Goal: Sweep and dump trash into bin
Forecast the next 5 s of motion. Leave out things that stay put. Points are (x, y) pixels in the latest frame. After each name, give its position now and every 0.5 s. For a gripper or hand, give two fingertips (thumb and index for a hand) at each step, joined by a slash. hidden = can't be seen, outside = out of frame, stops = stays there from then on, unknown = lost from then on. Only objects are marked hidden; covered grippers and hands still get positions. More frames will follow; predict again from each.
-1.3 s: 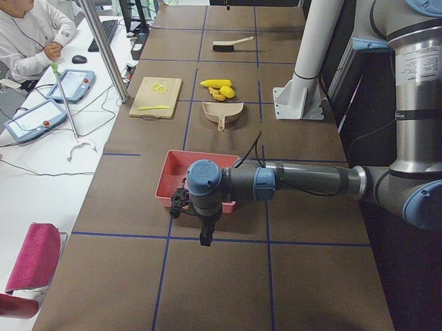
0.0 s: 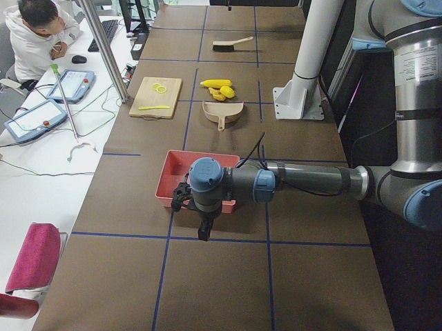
beige hand brush: (229, 46) (229, 46) (229, 46) (229, 46) (229, 46) (229, 46) (229, 46) (229, 46) (229, 46) (229, 51) (230, 56)
hand on the left: (59, 47)/(59, 52) outside outside outside outside outside (13, 22)/(18, 28) (11, 17)/(16, 22) (8, 7)/(12, 10) stops
hand on the right: (61, 44)/(57, 49) (58, 46)/(55, 52) (55, 48)/(53, 55) (52, 49)/(51, 58) (48, 51)/(50, 60) (48, 51)/(50, 60) (49, 51)/(50, 60) stops
robot's left gripper: (207, 235)/(215, 211) (205, 204)/(215, 183) (193, 165)/(208, 149) (189, 144)/(206, 134) (192, 139)/(209, 131) (193, 137)/(210, 129) (195, 136)/(211, 128) (195, 133)/(212, 125) (200, 127)/(217, 121) (208, 123)/(225, 120) (213, 122)/(230, 122)
robot's right gripper: (229, 10)/(227, 7) (230, 13)/(228, 9) (228, 22)/(228, 18) (233, 30)/(234, 26) (239, 37)/(240, 31) (244, 40)/(244, 34) (246, 44)/(246, 38) (245, 45)/(245, 41) (246, 45)/(246, 43) (248, 49)/(248, 47) (247, 55)/(247, 53)

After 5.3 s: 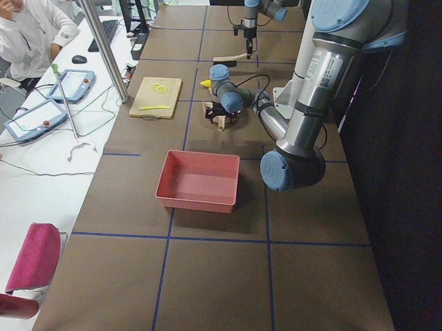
beige hand brush: (231, 60) (231, 62) (232, 64) (233, 66) (234, 69) (234, 71) (234, 74) (233, 76) (232, 79) (230, 82) (229, 85)
beige dustpan: (222, 113) (222, 113) (221, 113) (221, 112) (220, 112) (220, 111) (219, 110) (218, 109) (220, 107) (222, 105) (224, 103)
yellow corn cob: (216, 83) (216, 83) (216, 83) (216, 83) (216, 83) (216, 83) (216, 83) (216, 83) (217, 86) (218, 89) (220, 93)
hand on the left: (10, 4)/(13, 8) (23, 18)/(27, 22) (37, 32)/(41, 37) (48, 43)/(52, 49) stops
robot's left gripper: (213, 123)/(230, 123) (215, 127)/(231, 127) (215, 130)/(226, 130) (215, 129)/(221, 130) (215, 129)/(220, 130) (213, 128)/(219, 129) (214, 128)/(220, 129) (212, 126)/(218, 127) (214, 124)/(220, 126) (215, 122)/(221, 124) (219, 120)/(224, 121)
robot's right gripper: (249, 58)/(249, 57) (251, 62)/(251, 60) (251, 63)/(251, 62) (252, 64)/(251, 63) (252, 68)/(252, 66) (253, 71)/(253, 69) (251, 73)/(251, 71) (250, 75)/(250, 73) (248, 78)/(248, 76) (247, 82)/(247, 80) (247, 84)/(247, 82)

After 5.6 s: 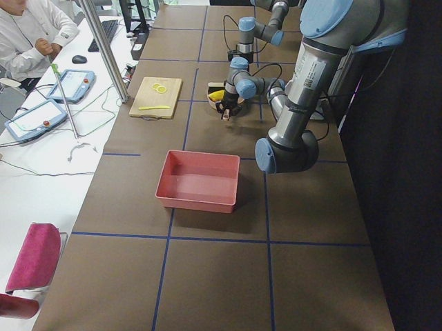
beige hand brush: (229, 85) (230, 79) (232, 73) (234, 69) (239, 71) (242, 76) (244, 80) (247, 84) (241, 85) (237, 82) (234, 73)
beige dustpan: (226, 103) (226, 103) (226, 103) (226, 103) (229, 102) (230, 101) (231, 100) (232, 99) (234, 98) (233, 98) (229, 98)
yellow corn cob: (223, 94) (223, 95) (224, 95) (224, 95) (227, 95) (228, 94) (230, 93) (232, 92) (233, 91) (230, 92) (227, 91)
hand on the left: (48, 43)/(52, 50) (45, 38)/(50, 44) (41, 33)/(47, 39) (34, 25)/(40, 29) (12, 2)/(16, 4) (13, 5)/(17, 6) (14, 7)/(18, 8) (15, 10)/(19, 10) (17, 13)/(21, 14) (18, 15)/(22, 17) (20, 17)/(25, 20)
robot's right gripper: (247, 85)/(247, 83) (243, 79)/(243, 77) (243, 67)/(243, 66) (251, 67)/(252, 65) (256, 69)/(256, 67) (261, 71)/(262, 69) (269, 78)/(269, 76) (267, 83)/(267, 81) (261, 86)/(261, 84) (258, 84)/(258, 82) (253, 69)/(253, 68)

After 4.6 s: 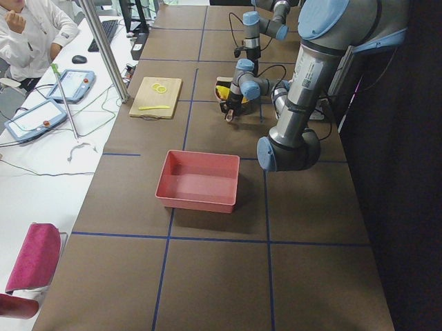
beige hand brush: (236, 81) (233, 70) (231, 60) (227, 53) (223, 46) (221, 42) stops
beige dustpan: (232, 99) (228, 98) (224, 97) (211, 96) (198, 96) (187, 109) (181, 133) (178, 151) (175, 170) (173, 176) (170, 173)
yellow corn cob: (229, 92) (226, 91) (223, 90) (210, 89) (196, 88) (183, 101) (176, 124) (175, 142) (174, 160) (183, 175) (200, 190)
yellow lumpy toy potato: (241, 98) (237, 98) (233, 97) hidden hidden hidden (198, 128) (194, 143) (191, 159) (193, 167) (199, 171)
tan ginger root: (225, 97) (221, 96) (217, 96) (204, 96) (190, 96) (177, 109) (169, 125) hidden hidden hidden (171, 196)
hand on the left: (18, 15)/(23, 18) (20, 18)/(25, 21) (23, 21)/(29, 25) (45, 35)/(52, 38) (68, 49)/(75, 52) (79, 56)/(87, 58) stops
robot's left gripper: (226, 119)/(231, 120) (223, 118)/(228, 119) (221, 118)/(226, 119) (213, 113)/(219, 114) (202, 115)/(208, 115) (189, 136)/(197, 136) (174, 172)/(182, 172) (158, 194)/(167, 195) (139, 195)/(148, 198) (127, 192)/(136, 197) (127, 188)/(135, 194)
robot's right gripper: (257, 82)/(258, 80) (251, 65)/(251, 64) (248, 60)/(249, 59) (244, 56)/(245, 54) (239, 47)/(240, 46) (238, 43)/(239, 41) stops

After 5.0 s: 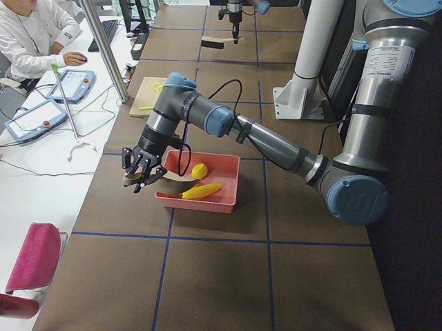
beige hand brush: (219, 42) (219, 42) (219, 42) (219, 42) (218, 43) (219, 42) (223, 41) (227, 39) (230, 38) (232, 39) (233, 39)
beige dustpan: (170, 172) (180, 144) (191, 115) (203, 109) (215, 110) (224, 112) stops
tan ginger root: (171, 196) (174, 192) (176, 188) stops
robot's left gripper: (127, 188)/(136, 193) (142, 171)/(151, 174) (175, 137)/(182, 139) (205, 130)/(212, 132) (217, 131)/(224, 131) (220, 131)/(226, 132) (218, 130)/(226, 131) (196, 123)/(214, 126) (179, 133)/(199, 133) stops
robot's right gripper: (236, 44)/(237, 42) (236, 43)/(237, 42) (236, 43)/(237, 42) (236, 44)/(236, 42) (236, 44)/(236, 42) (235, 44)/(236, 42) (235, 44)/(236, 42) (241, 39)/(241, 38) (249, 37)/(249, 36) stops

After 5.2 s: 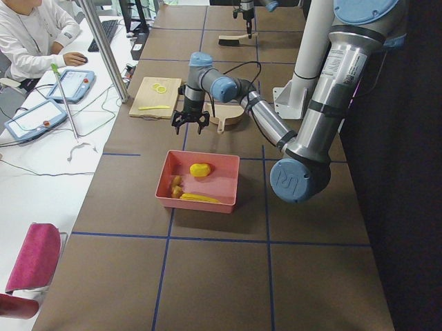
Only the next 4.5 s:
hand on the right: (52, 50)/(52, 57) (50, 42)/(48, 48) (64, 33)/(63, 36) (103, 24)/(110, 20) (98, 26)/(105, 23) (93, 29)/(100, 25) outside outside outside outside
robot's left gripper: (178, 135)/(198, 134) (177, 138)/(197, 137) (167, 170)/(187, 162) (167, 217)/(182, 197) (179, 233)/(188, 209) (181, 232)/(190, 208) (181, 233)/(190, 209) (185, 241)/(194, 217) stops
robot's right gripper: (250, 38)/(251, 36) (249, 36)/(249, 31) (242, 24)/(243, 20) (239, 17)/(240, 13) (236, 12)/(236, 7) (233, 8)/(233, 3) (233, 6)/(233, 1) (230, 5)/outside stops

